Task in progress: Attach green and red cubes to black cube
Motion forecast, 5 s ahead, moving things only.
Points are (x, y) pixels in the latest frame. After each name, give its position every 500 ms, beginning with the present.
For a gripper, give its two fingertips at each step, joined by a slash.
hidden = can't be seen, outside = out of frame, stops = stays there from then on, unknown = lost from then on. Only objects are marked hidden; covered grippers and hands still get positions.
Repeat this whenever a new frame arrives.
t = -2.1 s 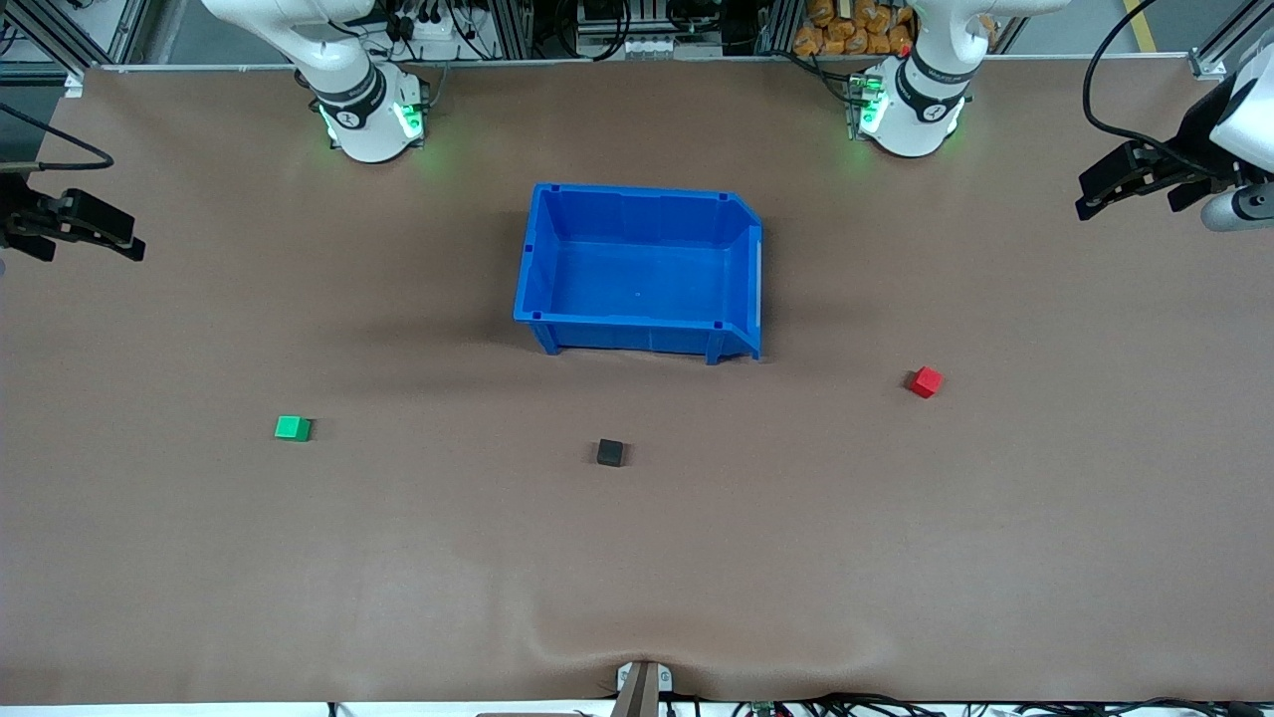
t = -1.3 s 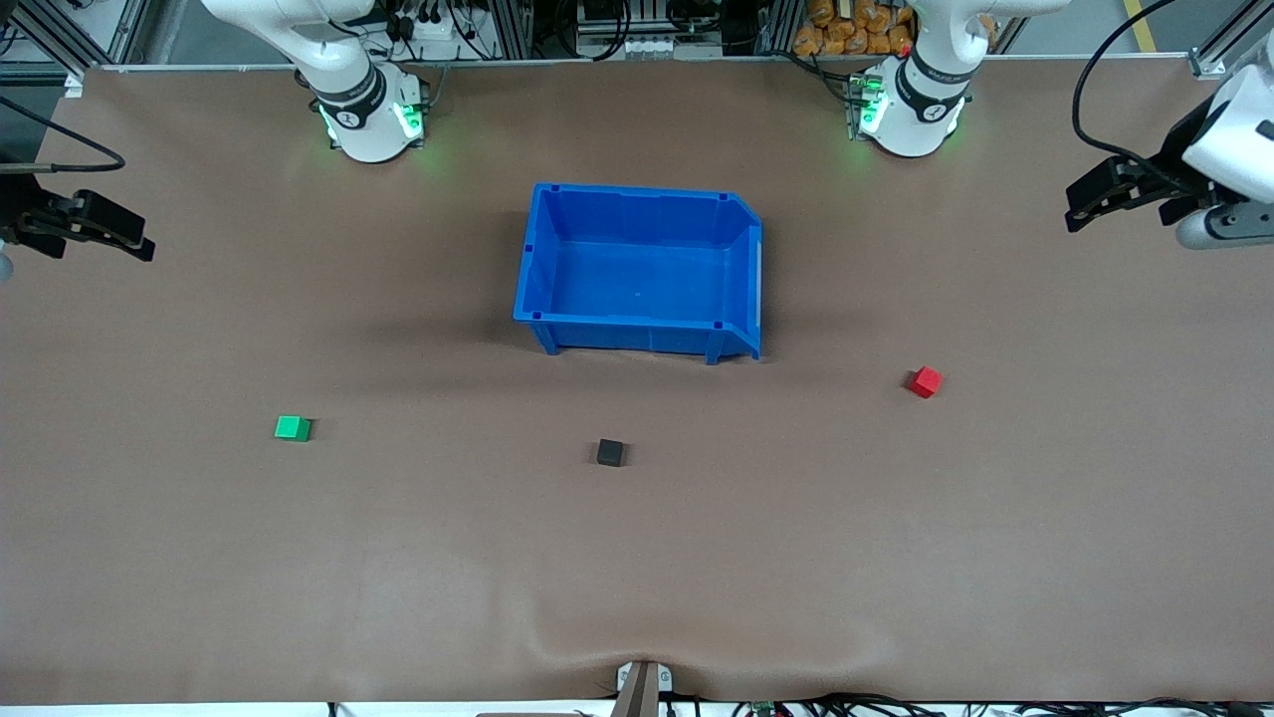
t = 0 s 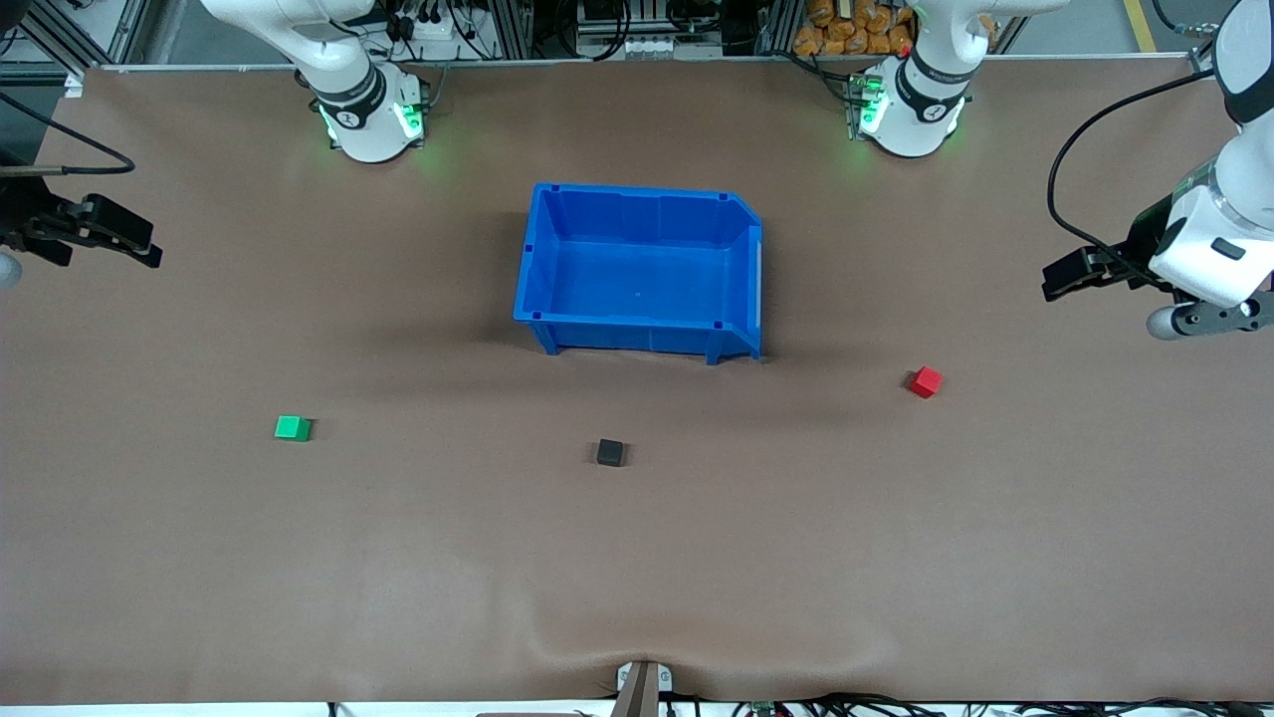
robot's left gripper: (1056, 299)/(1135, 285) (1052, 309)/(1125, 287) (1031, 325)/(1098, 298) (994, 355)/(1049, 320) (971, 384)/(1017, 348) (954, 398)/(987, 356) (943, 392)/(968, 349) (934, 392)/(954, 353) (938, 393)/(956, 356) (935, 393)/(951, 358) (933, 395)/(945, 366)
robot's right gripper: (74, 259)/(156, 260) (95, 288)/(176, 288) (122, 301)/(199, 301) (150, 318)/(221, 319) (194, 370)/(258, 371) (211, 418)/(270, 418) (218, 427)/(274, 422) (244, 429)/(297, 424) (257, 426)/(309, 421) (270, 423)/(316, 421) (285, 424)/(306, 423)

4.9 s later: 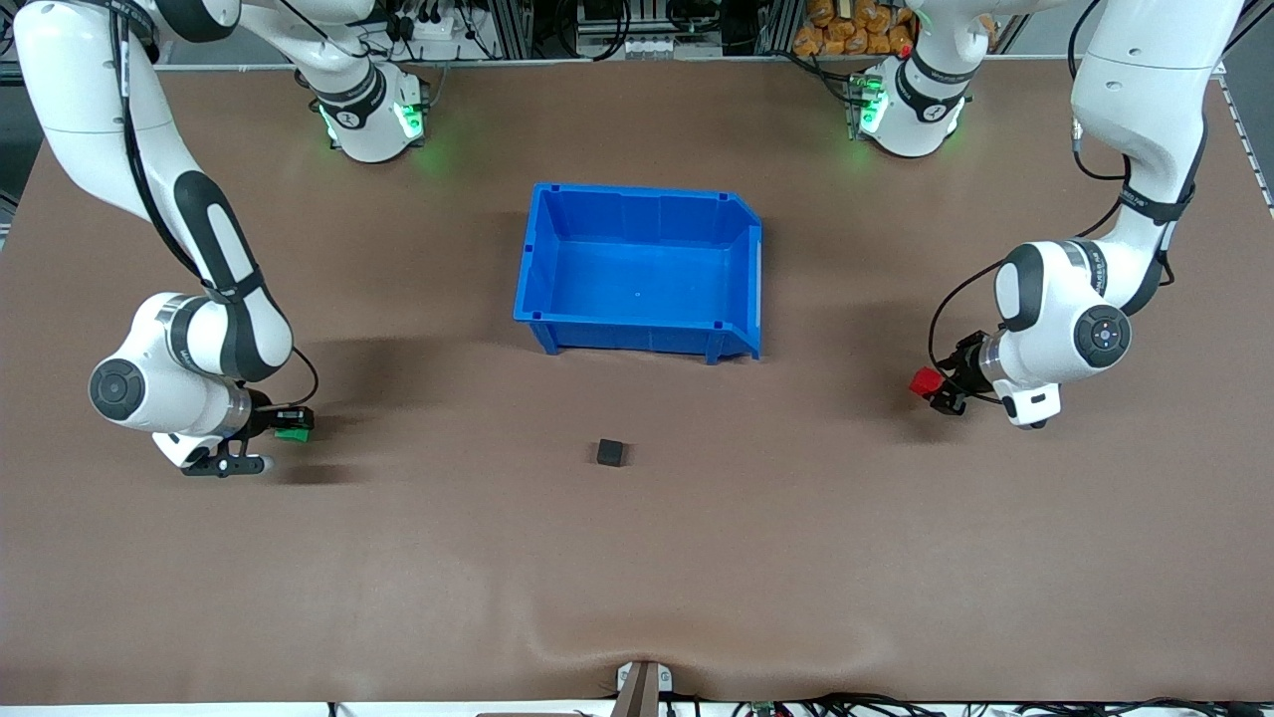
green cube: (293, 428) (297, 438) (321, 462) hidden hidden hidden hidden hidden hidden hidden hidden
red cube: (926, 382) (926, 382) (922, 397) (883, 419) (845, 441) (787, 450) (727, 452) (692, 460) (673, 456) (663, 453) (663, 454)
robot's left gripper: (934, 395)/(947, 364) (934, 393)/(942, 373) (935, 408)/(940, 388) (920, 427)/(925, 406) (868, 448)/(870, 426) (800, 463)/(799, 439) (736, 458)/(734, 434) (701, 469)/(697, 446) (680, 463)/(676, 440) (672, 458)/(668, 436) (671, 460)/(666, 438)
robot's right gripper: (281, 423)/(309, 422) (282, 435)/(303, 431) (319, 466)/(337, 449) (374, 484)/(383, 461) (473, 471)/(473, 449) (522, 455)/(525, 433) (548, 454)/(552, 432) (563, 458)/(567, 437) (571, 460)/(576, 440) (577, 458)/(582, 437) (576, 466)/(585, 425)

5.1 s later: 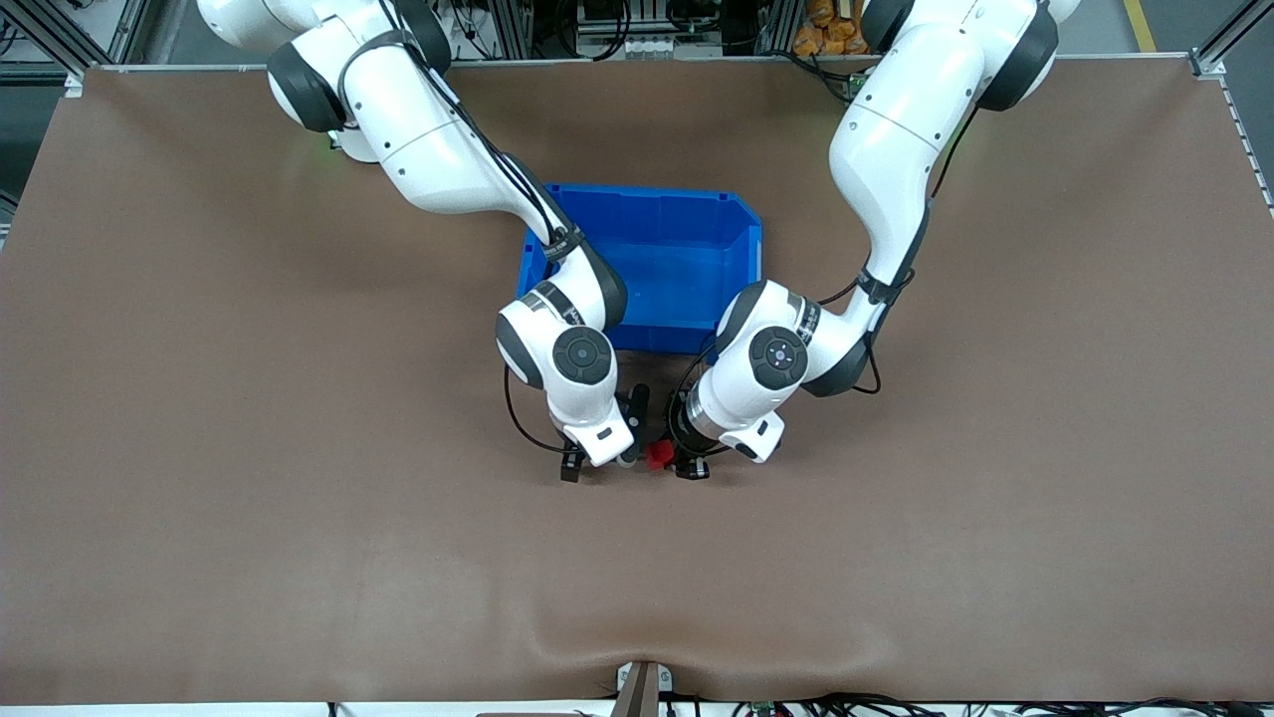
green cube: hidden hidden (585, 444) (586, 444) (587, 438) (591, 427) (605, 432) stops
red cube: (663, 454) (651, 446) (641, 452) (636, 449) (629, 440) (633, 431) (647, 436) stops
black cube: hidden hidden (611, 448) (611, 447) (609, 440) (611, 429) (627, 434) stops
robot's left gripper: (671, 460)/(666, 438) (662, 453)/(659, 431) (651, 457)/(648, 436) (644, 455)/(643, 433) (638, 451)/(638, 429) (640, 435)/(642, 413) (657, 442)/(657, 420) (662, 459)/(664, 412) (683, 464)/(699, 407) (766, 423)/(812, 375) (859, 405)/(923, 370)
robot's right gripper: (574, 468)/(584, 422) (552, 467)/(565, 416) (435, 506)/(467, 451) (238, 507)/(296, 455) (76, 458)/(156, 424) (79, 347)/(159, 337) (36, 285)/(119, 289) (50, 258)/(130, 259) (36, 241)/(113, 243) (55, 249)/(135, 249) (59, 257)/(139, 256)

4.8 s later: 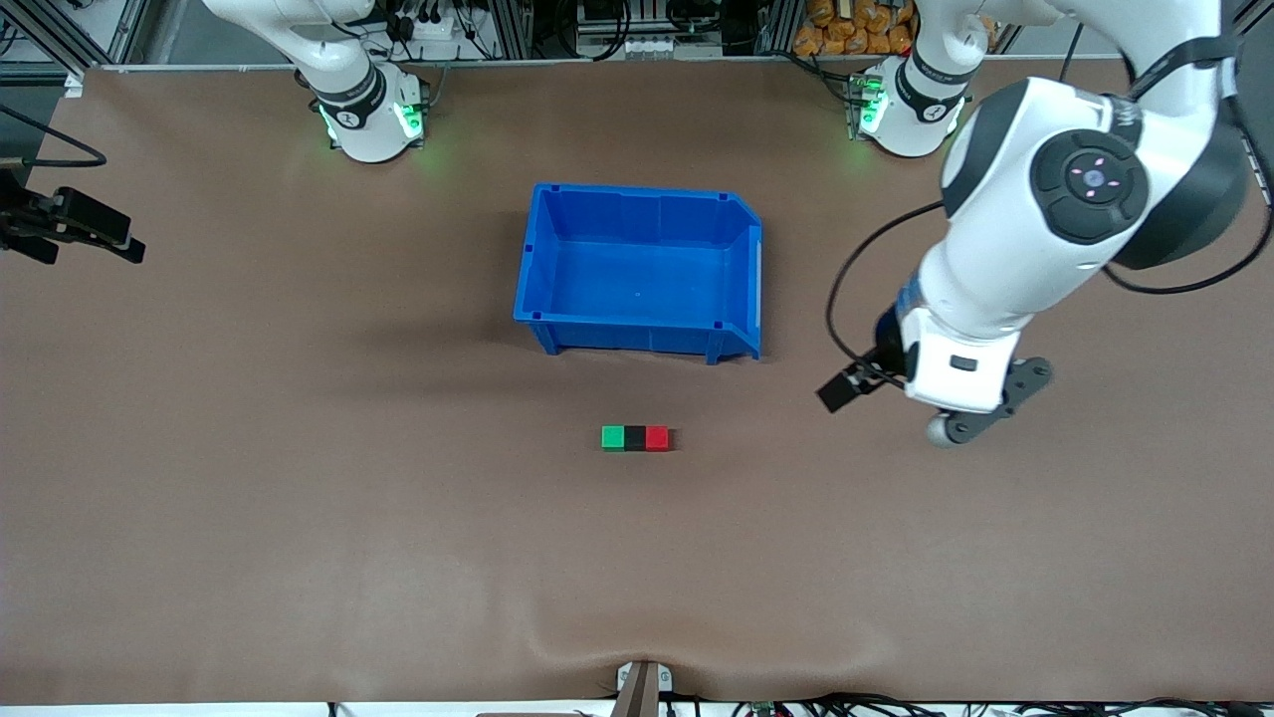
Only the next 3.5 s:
robot's left gripper: (834, 405)/(893, 366) (919, 382)/(992, 356) (987, 312)/(1071, 293) (1058, 242)/(1148, 228) (1057, 198)/(1142, 182) (1057, 195)/(1142, 179) (1074, 198)/(1160, 185) (1087, 208)/(1174, 194)
robot's right gripper: (60, 256)/(140, 255) (60, 257)/(140, 256) (62, 239)/(144, 235) (50, 220)/(130, 220) (56, 239)/(136, 239) stops

